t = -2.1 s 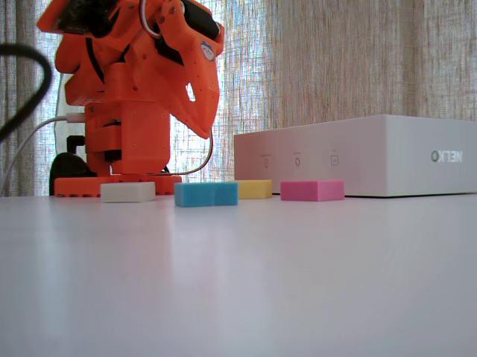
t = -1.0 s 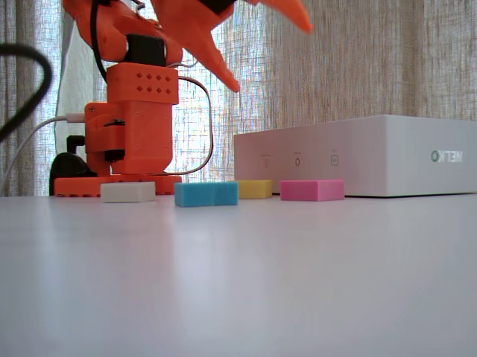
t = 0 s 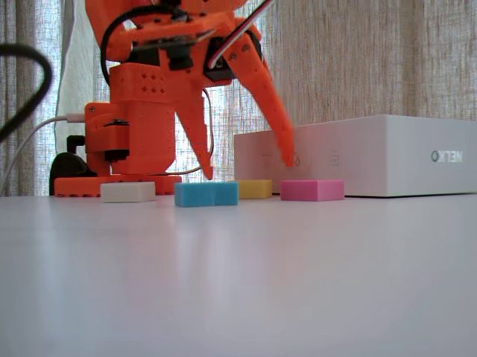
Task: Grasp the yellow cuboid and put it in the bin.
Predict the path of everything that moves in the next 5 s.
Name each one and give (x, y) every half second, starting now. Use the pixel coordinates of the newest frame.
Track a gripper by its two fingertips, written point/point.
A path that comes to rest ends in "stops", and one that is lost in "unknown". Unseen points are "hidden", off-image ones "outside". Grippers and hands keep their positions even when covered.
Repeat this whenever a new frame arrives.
yellow cuboid: (249, 189) (249, 189) (249, 189) (243, 186) (264, 145) (362, 33) (332, 121) hidden hidden hidden hidden
orange gripper: (209, 178)/(289, 166) (214, 185)/(288, 178) (219, 192)/(287, 190) (221, 188)/(266, 193) (249, 146)/(286, 148) (347, 42)/(375, 24) (302, 126)/(337, 110) (255, 111)/(284, 68) (207, 95)/(230, 27) (175, 109)/(192, 54) (171, 138)/(178, 128)

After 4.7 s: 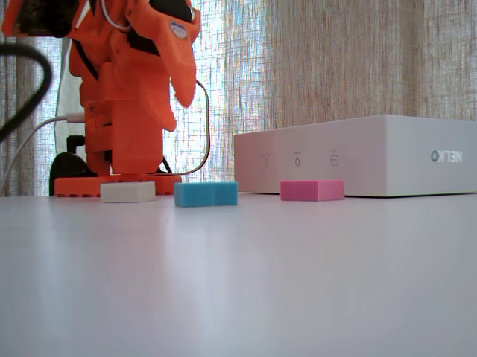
orange gripper: (171, 131)/(186, 106) (171, 144)/(173, 143) stops

